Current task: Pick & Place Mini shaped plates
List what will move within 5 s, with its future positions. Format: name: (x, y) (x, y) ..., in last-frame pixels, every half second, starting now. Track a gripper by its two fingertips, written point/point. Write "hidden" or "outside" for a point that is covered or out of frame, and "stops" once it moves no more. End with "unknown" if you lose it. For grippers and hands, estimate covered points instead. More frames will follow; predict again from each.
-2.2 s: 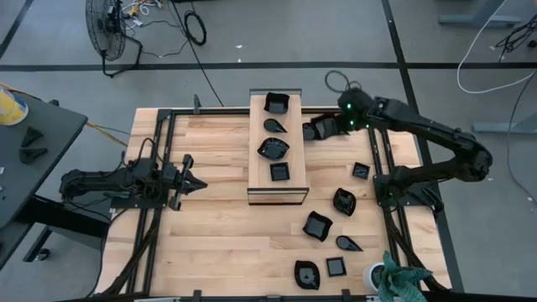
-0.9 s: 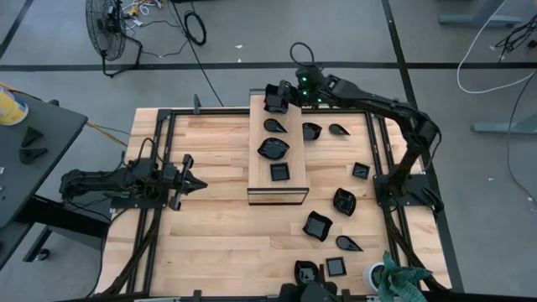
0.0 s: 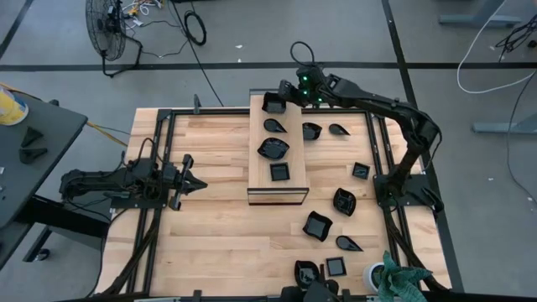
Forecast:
robot's right gripper: (281, 96)/(287, 99) (292, 95)/(299, 96) (310, 113)/(317, 115) (316, 128)/(323, 132) (320, 135)/(326, 140) (317, 138)/(323, 142) (317, 136)/(323, 140) (313, 134)/(318, 138) (314, 136)/(316, 138) (315, 137)/(315, 137) (323, 130)/(323, 130)

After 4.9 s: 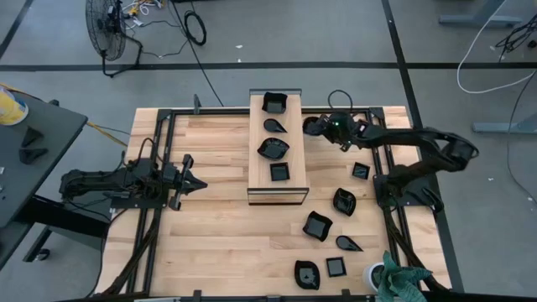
black leaf-shaped bowl: (313, 126) (302, 128) (291, 130) (279, 133) (279, 139) (278, 145) (271, 140) (271, 139) (274, 141) (275, 144) (274, 148)
robot's right gripper: (320, 131)/(320, 131) (326, 117)/(326, 117) (307, 109)/(307, 109) (283, 122)/(283, 122) (277, 129)/(277, 129) (277, 134)/(277, 134) (278, 133)/(278, 133) (278, 135)/(278, 135) (284, 148)/(284, 148) stops

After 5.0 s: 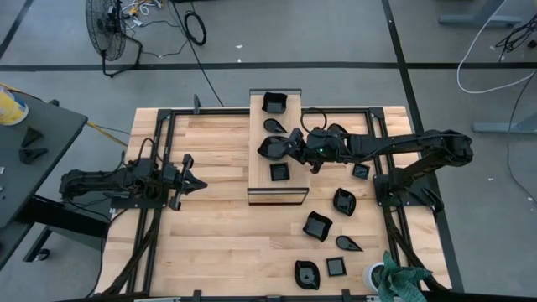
robot's right gripper: (285, 150)/(286, 152) (283, 146)/(286, 150) (295, 122)/(299, 123) (314, 118)/(319, 116) (319, 127)/(324, 122) (327, 143)/(332, 133) (332, 154)/(336, 142) (335, 152)/(339, 140) (343, 154)/(346, 142) (348, 147)/(354, 136) (338, 147)/(344, 136)

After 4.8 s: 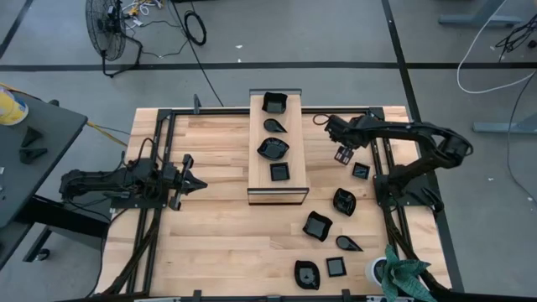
robot's right gripper: (346, 149)/(352, 139) (335, 144)/(339, 133) (336, 145)/(340, 133) (338, 147)/(340, 136) (337, 146)/(340, 135) (337, 146)/(339, 134) (337, 143)/(340, 132) (336, 140)/(338, 133) (338, 138)/(339, 136) (341, 135)/(341, 134) (340, 130)/(340, 130)

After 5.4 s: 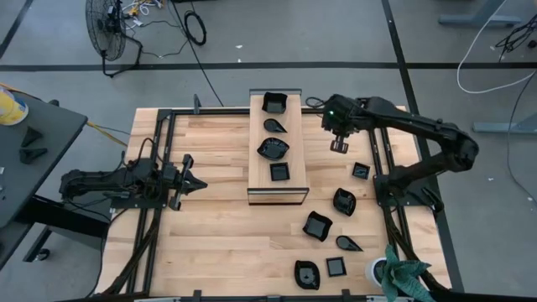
robot's right gripper: (335, 129)/(335, 129) (302, 125)/(302, 125) (279, 126)/(279, 126) (277, 129)/(277, 129) (275, 128)/(275, 128) (275, 126)/(275, 126) (277, 127)/(277, 127) (277, 128)/(279, 124) (287, 126)/(289, 119) (319, 140)/(322, 133) (351, 154)/(355, 149)

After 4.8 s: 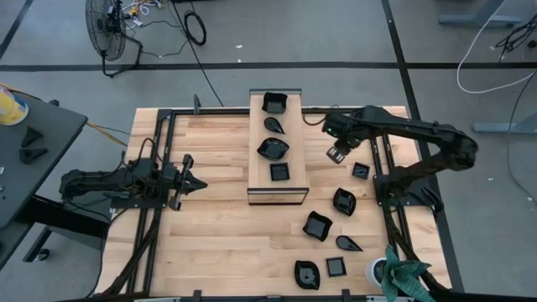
robot's right gripper: (342, 147)/(347, 141) (355, 159)/(357, 153) (353, 161)/(356, 152) (361, 169)/(364, 159) (360, 168)/(361, 157) (360, 169)/(362, 158) (361, 171)/(362, 160) (361, 168)/(362, 162) (361, 166)/(361, 165) (362, 164)/(362, 164) (358, 158)/(358, 158)

